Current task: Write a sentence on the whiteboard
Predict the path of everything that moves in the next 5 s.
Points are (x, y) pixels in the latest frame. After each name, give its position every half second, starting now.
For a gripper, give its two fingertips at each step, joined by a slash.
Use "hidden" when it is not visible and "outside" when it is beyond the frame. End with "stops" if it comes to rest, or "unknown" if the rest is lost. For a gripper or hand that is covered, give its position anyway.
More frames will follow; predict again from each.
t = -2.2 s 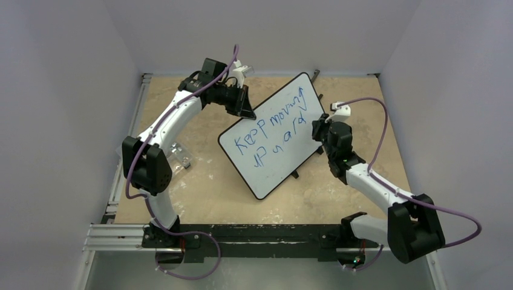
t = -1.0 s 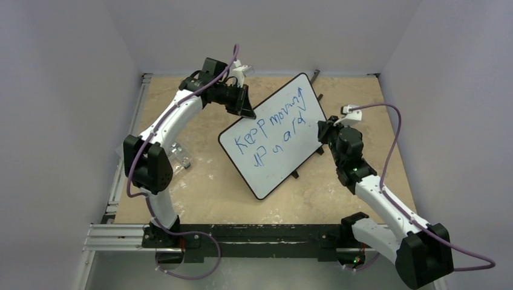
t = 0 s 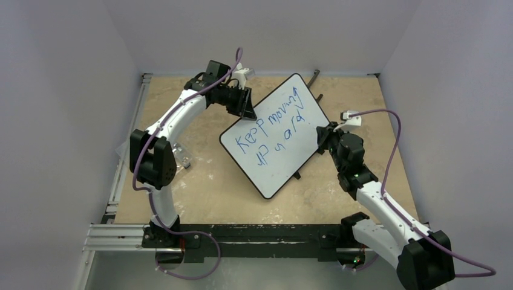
whiteboard: (279, 136) (279, 136) (279, 136) (293, 141) (307, 144) (312, 146) stops
white marker pen: (325, 130) (325, 131) (325, 131) (327, 130) (330, 127) (332, 127) stops
robot's left gripper: (253, 117)/(257, 118) (252, 117)/(258, 119) (253, 117)/(258, 118) (268, 122)/(270, 122) (283, 125)/(284, 125) (292, 128)/(296, 129) (280, 117)/(290, 121) (241, 110)/(259, 126) (246, 152)/(258, 166) (256, 169)/(263, 184) (261, 177)/(265, 193)
robot's right gripper: (319, 127)/(321, 127) (319, 128)/(321, 128) (319, 127)/(321, 128) (321, 127)/(323, 127) (326, 122)/(329, 122) (328, 122)/(330, 123) (329, 121)/(331, 122) (329, 121)/(331, 121) (331, 122)/(333, 122) stops

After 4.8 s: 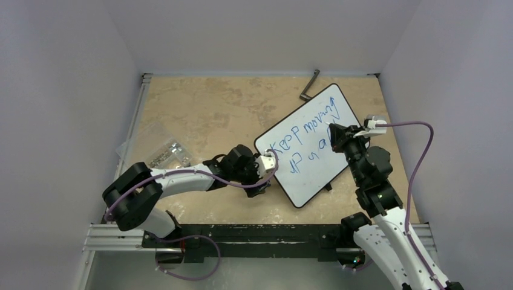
white marker pen: (335, 128) (335, 128) (335, 128) (332, 128) (323, 129) (312, 131) (306, 140) (300, 147) (297, 148) stops
blue marker cap: (265, 185) hidden hidden (261, 192) (260, 189) (265, 180) (271, 166) (277, 154) stops
robot's left gripper: (260, 175)/(265, 191) (263, 180)/(267, 191) (266, 185)/(266, 186) (259, 192)/(260, 193) (258, 189)/(259, 190) (264, 177)/(264, 178) (270, 163)/(270, 164) (274, 154)/(274, 155) stops
robot's right gripper: (332, 123)/(334, 123) (332, 123)/(334, 123) (332, 123)/(334, 124) (329, 123)/(332, 123) (318, 125)/(320, 124) (307, 125)/(309, 124) (302, 137)/(303, 136) (296, 144)/(296, 143) (294, 146)/(295, 144) (293, 146)/(294, 145) (290, 148)/(291, 147)

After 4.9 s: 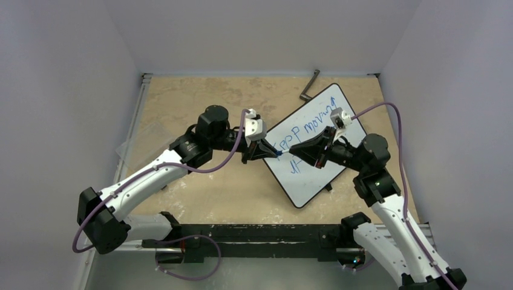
white marker pen: (295, 149) (296, 149) (298, 145) (299, 141) (297, 144) (296, 147) (295, 146) (294, 144) (286, 138) (261, 132) (231, 134)
blue marker cap: (279, 153) (281, 152) (283, 148) (284, 143) (282, 145) (281, 148) (280, 148) (280, 148) (270, 146) (249, 144) (225, 148)
robot's left gripper: (276, 153)/(276, 154) (279, 152)/(279, 153) (281, 147)/(281, 148) (283, 142)/(283, 144) (283, 141)/(283, 143) (286, 130)/(288, 146) (275, 136)/(277, 150) (281, 151)/(282, 152) (279, 149)/(279, 151) (251, 154)/(252, 156) (221, 150)/(223, 150)
robot's right gripper: (290, 148)/(291, 146) (288, 148)/(288, 147) (288, 144)/(288, 143) (288, 139)/(288, 139) (287, 138)/(288, 138) (284, 145)/(284, 145) (284, 145)/(285, 144) (284, 143)/(284, 142) (281, 144)/(289, 133) (284, 136)/(298, 128) (286, 133)/(301, 127)

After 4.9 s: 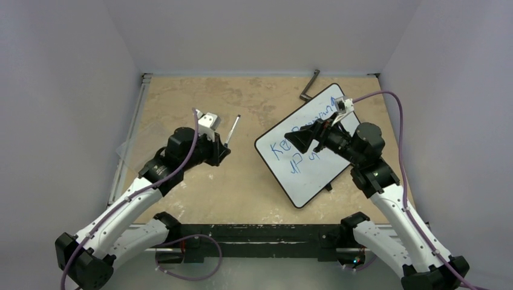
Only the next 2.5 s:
white marker pen: (232, 131) (228, 142) (223, 154) (227, 159) stops
blue marker cap: (226, 145) (223, 156) (221, 167) (226, 171) stops
robot's left gripper: (228, 149)/(230, 150) (216, 163)/(217, 163) (216, 166)/(219, 166) (209, 165)/(226, 162) (209, 130)/(227, 128) (195, 117)/(217, 115)
robot's right gripper: (286, 133)/(301, 127) (290, 133)/(307, 130) (294, 132)/(312, 130) (297, 130)/(316, 128) (312, 125)/(332, 125) (315, 126)/(336, 127)

